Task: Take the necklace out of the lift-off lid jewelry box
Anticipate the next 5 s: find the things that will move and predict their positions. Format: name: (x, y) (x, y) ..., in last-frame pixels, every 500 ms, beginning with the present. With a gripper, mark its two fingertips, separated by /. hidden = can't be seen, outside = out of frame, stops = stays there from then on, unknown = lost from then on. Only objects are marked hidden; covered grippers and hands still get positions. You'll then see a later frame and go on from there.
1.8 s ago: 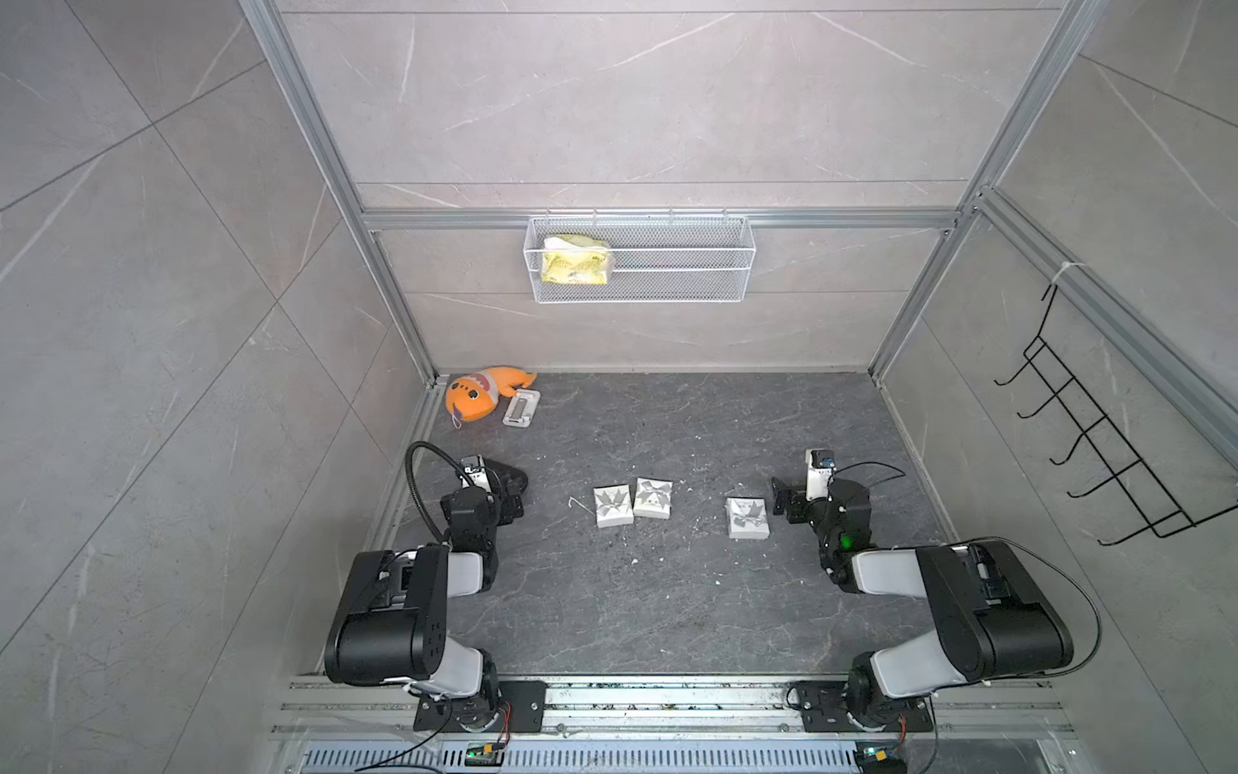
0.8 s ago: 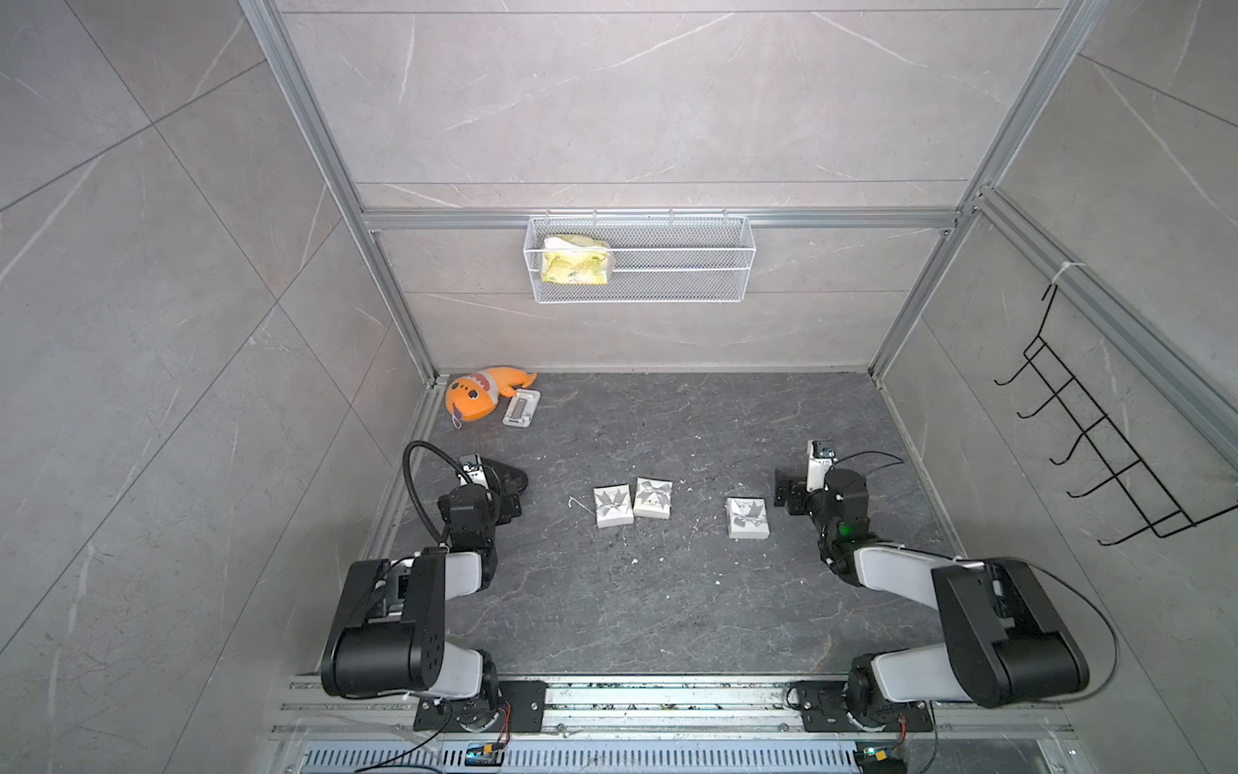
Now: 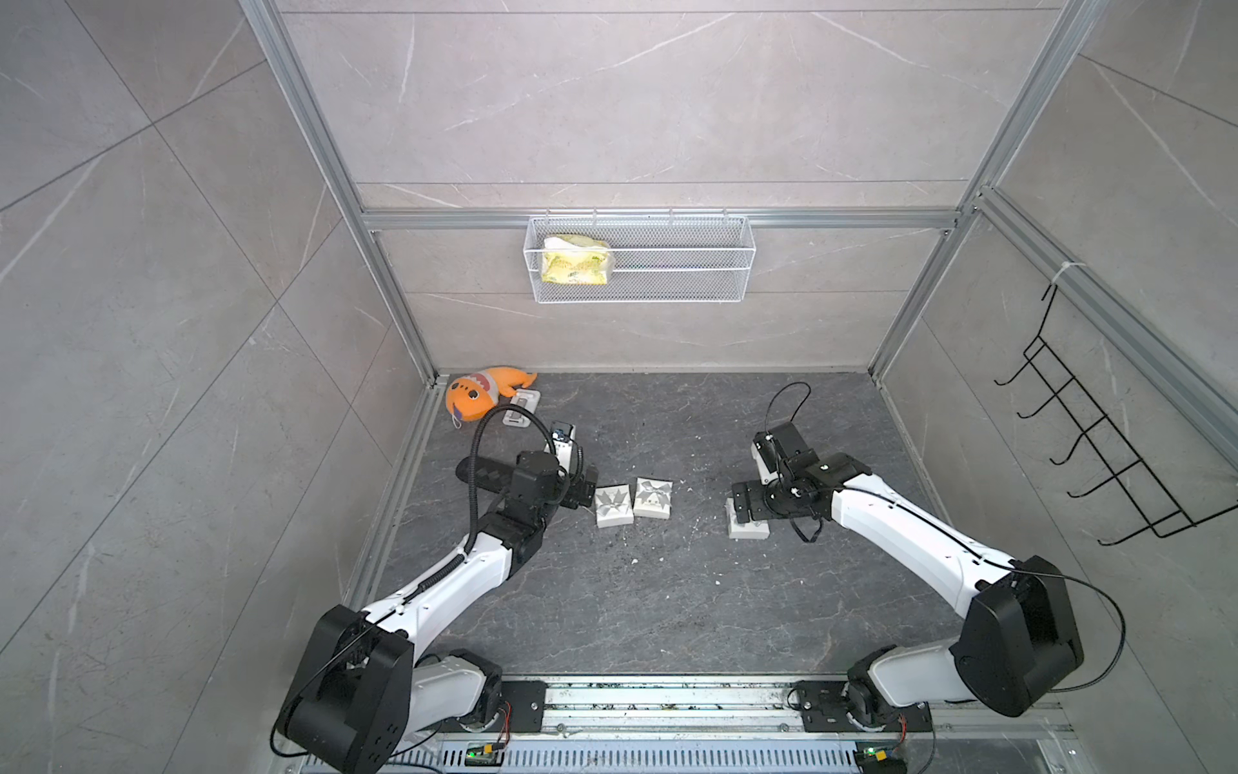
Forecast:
white box lid with silver bow: (747, 517) (747, 517) (747, 517) (747, 517) (715, 497) (691, 480) (691, 469) (691, 458) (691, 454) (691, 451) (706, 449)
white jewelry box base: (747, 521) hidden (747, 521) (747, 521) (713, 500) (687, 482) (687, 471) (687, 458) (687, 454) stops
robot's left gripper: (544, 454)/(591, 466) (573, 465)/(617, 484) (585, 468)/(628, 489) (587, 469)/(630, 491) (614, 469)/(654, 490) (643, 441)/(666, 457) (661, 436)/(666, 454) (663, 450)/(665, 475) (680, 449)/(680, 472) (682, 448)/(682, 465) (677, 448)/(678, 462)
robot's right gripper: (736, 508)/(782, 503) (729, 534)/(775, 528) (728, 531)/(770, 527) (729, 521)/(764, 519) (711, 509)/(741, 507) (690, 484)/(702, 476) (692, 482)/(692, 470) (695, 464)/(695, 452) (694, 463)/(695, 452) (694, 459)/(695, 447) (707, 455)/(708, 443)

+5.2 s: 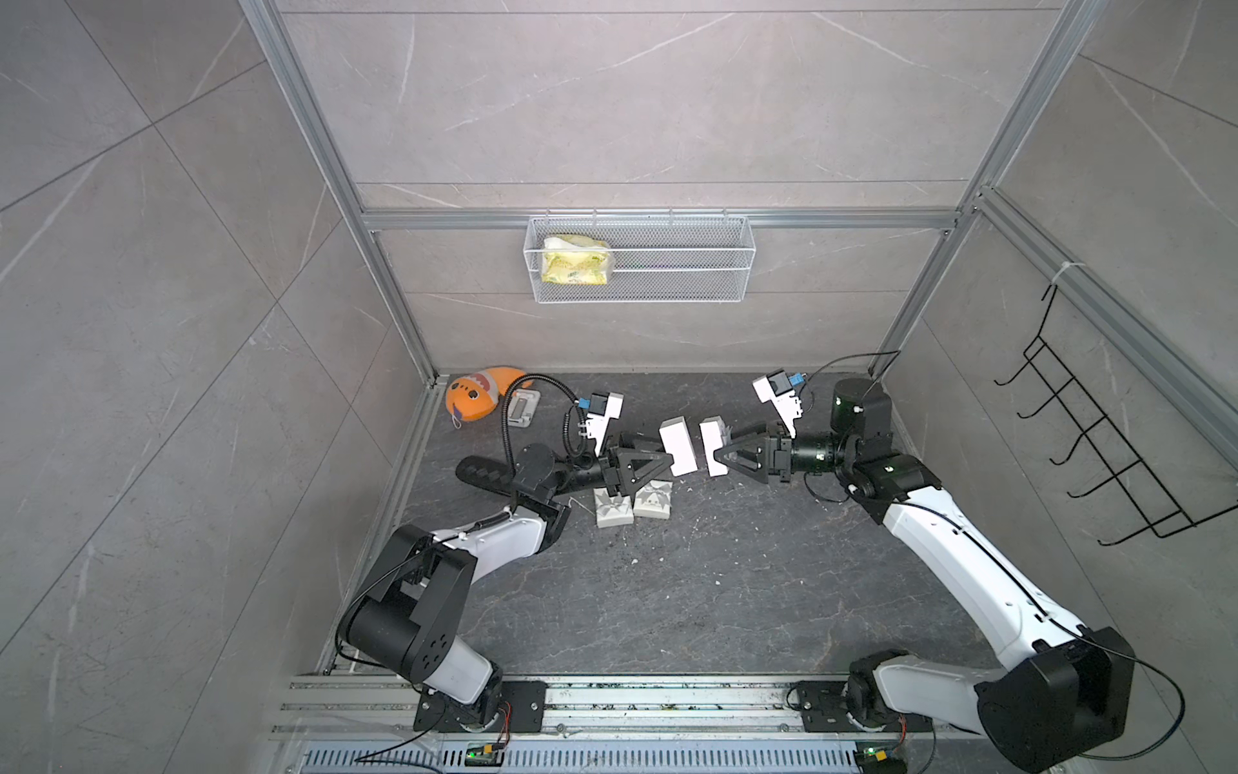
white box lid with silver bow: (716, 447) (760, 497) (757, 515) (756, 522) (756, 522) (756, 522) (756, 522) (756, 522) (756, 522) (756, 522) hidden
white jewelry box base: (677, 445) (671, 457) (673, 465) (673, 469) (674, 471) (675, 474) (689, 502) (698, 538) (704, 564) stops
black foam insert: hidden hidden hidden hidden hidden hidden (695, 500) (701, 537) (704, 562) stops
robot's left gripper: (672, 445)/(673, 459) (665, 453)/(665, 472) (667, 462)/(665, 482) (669, 465)/(666, 485) (670, 467)/(666, 487) (669, 467)/(668, 489) (620, 452)/(646, 479) (616, 470)/(644, 491) (623, 487)/(648, 505) (650, 522)/(671, 539) (651, 533)/(668, 547)
robot's right gripper: (715, 454)/(718, 443) (743, 498)/(775, 502) (742, 509)/(777, 511) (699, 465)/(702, 458) (683, 471)/(685, 465) (685, 470)/(686, 470) (723, 511)/(724, 511) (726, 550)/(727, 550) (715, 559)/(728, 555) (696, 559)/(712, 552) (695, 563)/(712, 555)

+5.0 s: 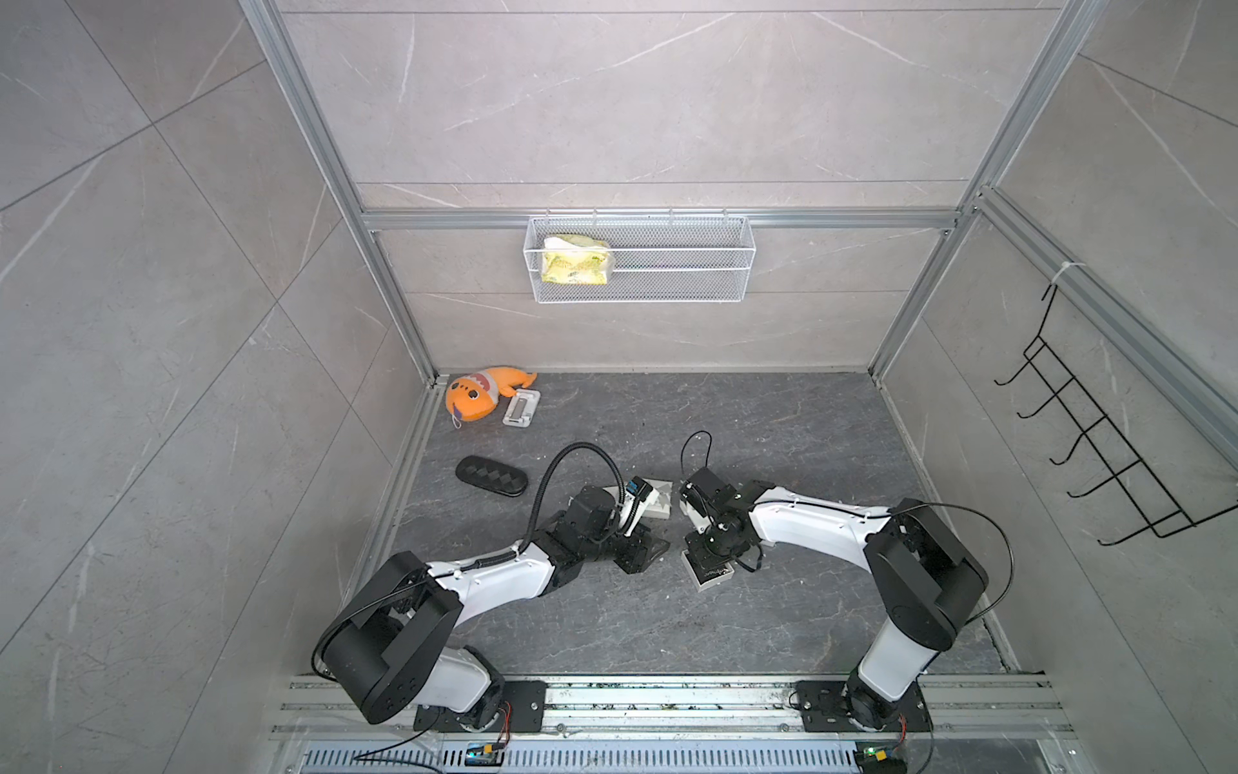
black foam insert: (706, 565) (708, 565) (696, 563) (693, 561) (693, 552) (692, 539) (689, 507) (689, 501) (687, 495) (679, 474) (677, 463)
thin silver necklace: hidden hidden hidden hidden hidden (698, 563) (689, 523) (687, 514) (687, 508) (681, 495) (679, 487)
robot's left gripper: (651, 533)/(669, 548) (658, 546)/(676, 559) (666, 532)/(685, 544) (660, 539)/(676, 549) (657, 537)/(673, 546) (653, 527)/(671, 537) (648, 489)/(669, 500) (670, 487)/(685, 493) (677, 480)/(677, 480) (669, 464)/(669, 464) (668, 448)/(668, 448)
robot's right gripper: (695, 563)/(712, 556) (701, 559)/(703, 559) (690, 558)/(690, 557) (687, 555)/(688, 555) (688, 542)/(689, 542) (683, 524)/(684, 524) (683, 497)/(684, 497) (682, 488)/(683, 488) (679, 484)/(680, 483) (677, 489)/(691, 478) (674, 499)/(687, 487)

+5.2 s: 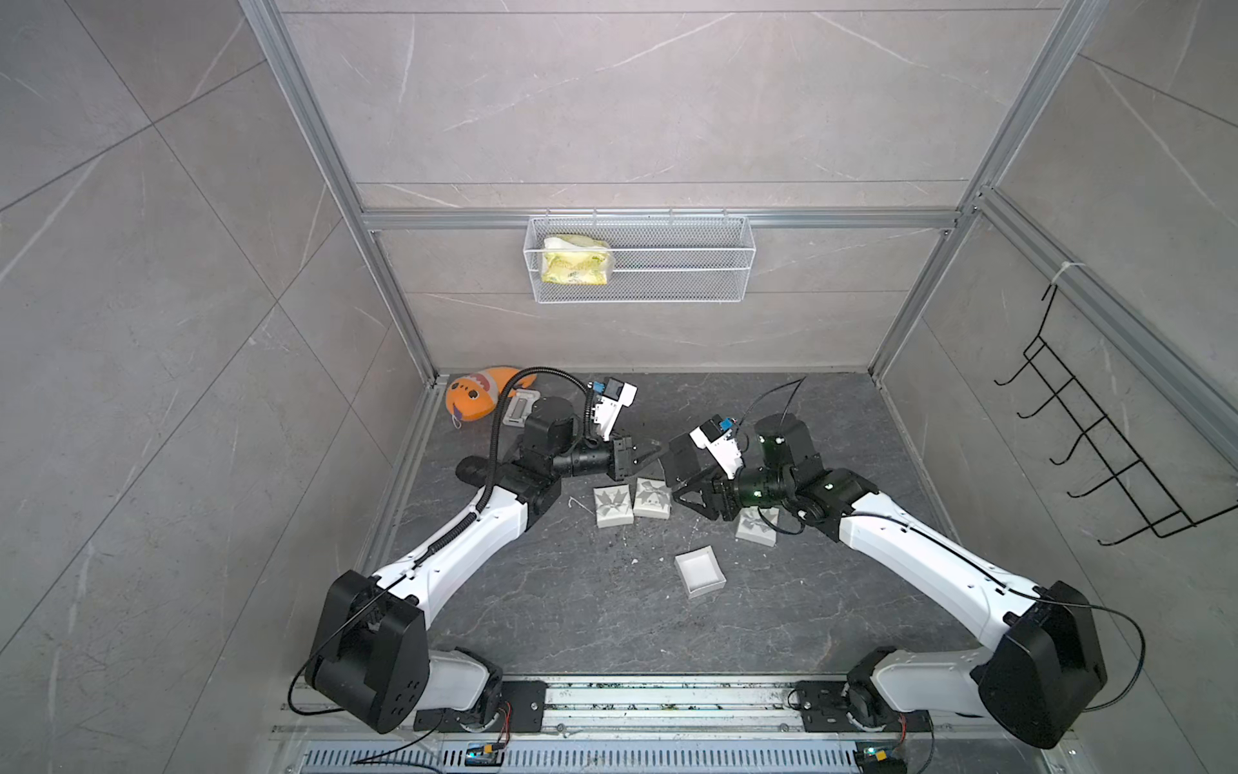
black foam insert: (679, 461) (678, 457) (670, 455) (640, 455) (612, 459) (616, 471) (622, 475) (628, 478) (647, 479) (663, 476) (671, 472)
thin silver necklace: (679, 486) (679, 486) (680, 490) (682, 495) (689, 475) (696, 437) (713, 440) (725, 457) (723, 457) hidden hidden
robot's left gripper: (668, 448)/(668, 448) (667, 444)/(668, 445) (656, 442)/(656, 442) (633, 457)/(633, 457) (597, 443)/(598, 443) (606, 465)/(606, 465) (611, 469)/(611, 469) (617, 473)/(618, 473) (634, 463)/(634, 463) (655, 460)/(656, 461) (657, 459)/(657, 459)
robot's right gripper: (673, 497)/(685, 485) (675, 489)/(680, 485) (678, 490)/(679, 489) (683, 483)/(683, 482) (690, 462)/(691, 461) (685, 411)/(686, 411) (731, 433)/(732, 433) (771, 466)/(782, 467) (737, 464)/(756, 467) (695, 471)/(701, 465) (675, 472)/(677, 470)

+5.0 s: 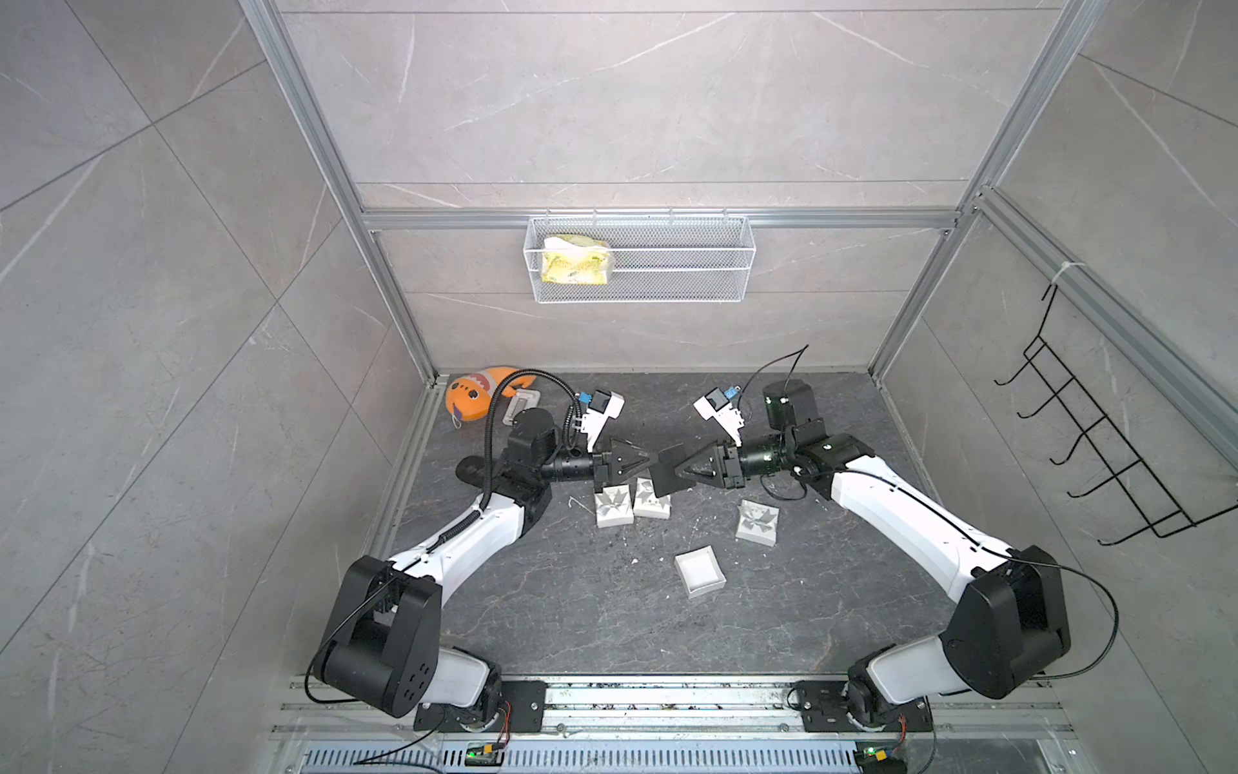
black foam insert: (671, 472) (694, 510) (712, 559) (707, 569) (701, 566) (698, 565) (705, 565) stops
robot's left gripper: (657, 459)/(657, 459) (633, 474)/(647, 486) (646, 531)/(666, 549) (661, 560)/(673, 573) (669, 568)/(677, 577) (672, 569)/(678, 574) (668, 561)/(674, 566) (665, 553)/(672, 558) (653, 531)/(665, 541) (638, 513)/(654, 522) (637, 514)/(660, 530)
robot's right gripper: (675, 472)/(677, 470) (698, 500)/(699, 500) (724, 571)/(725, 571) (712, 570)/(713, 570) (706, 564)/(708, 564) (703, 565)/(704, 565) (706, 566)/(725, 561) (709, 551)/(717, 548) (712, 563)/(718, 561) (710, 557)/(725, 550) (725, 517)/(765, 509)

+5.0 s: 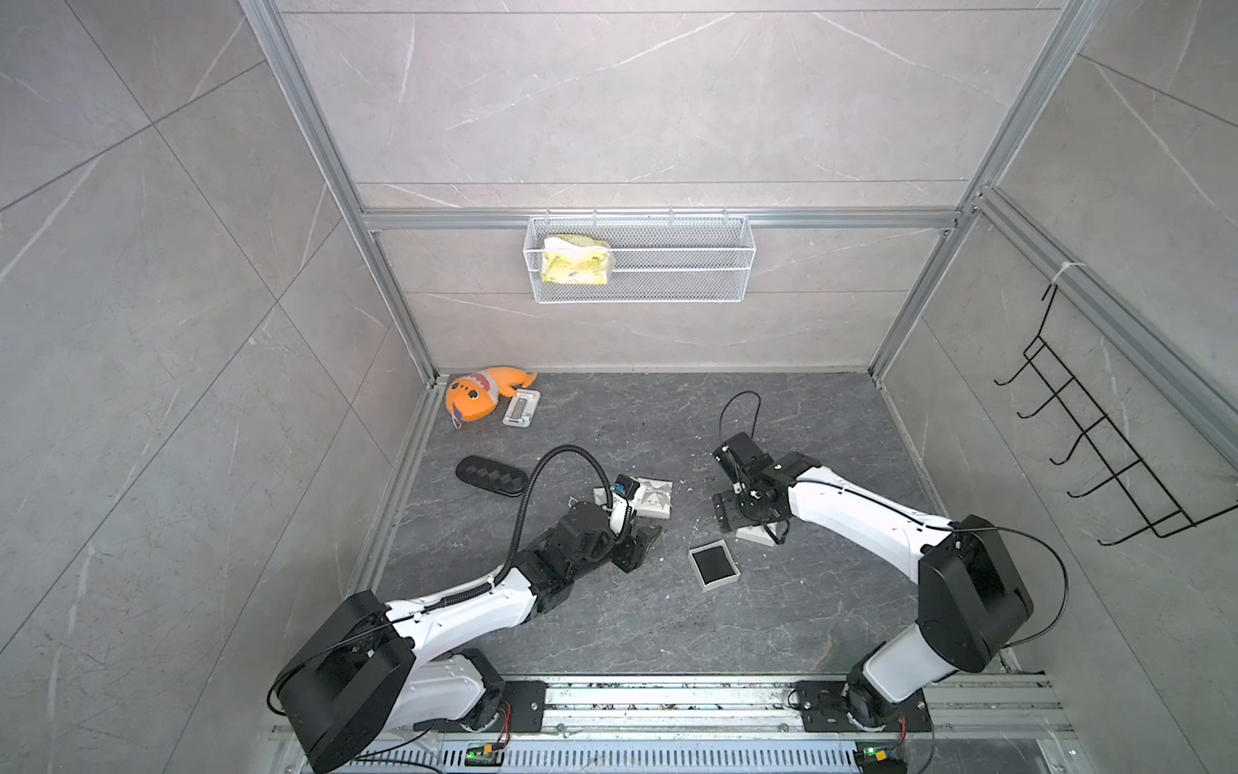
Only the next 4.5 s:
white box lid with silver bow: (756, 522) (756, 522) (756, 522) (750, 529) (731, 551) (724, 562) stops
robot's left gripper: (637, 514)/(660, 530) (641, 519)/(664, 537) (643, 521)/(666, 540) (651, 543)/(668, 560) (676, 572)/(686, 584) (686, 572)/(692, 579) (686, 567)/(693, 573) stops
robot's right gripper: (725, 517)/(765, 509) (738, 515)/(782, 516) (738, 522)/(779, 527) (735, 529)/(768, 529) (709, 555)/(737, 552) (702, 569)/(731, 565) (700, 571)/(733, 567) (698, 573)/(734, 568) (699, 570)/(736, 565) (713, 561)/(749, 559)

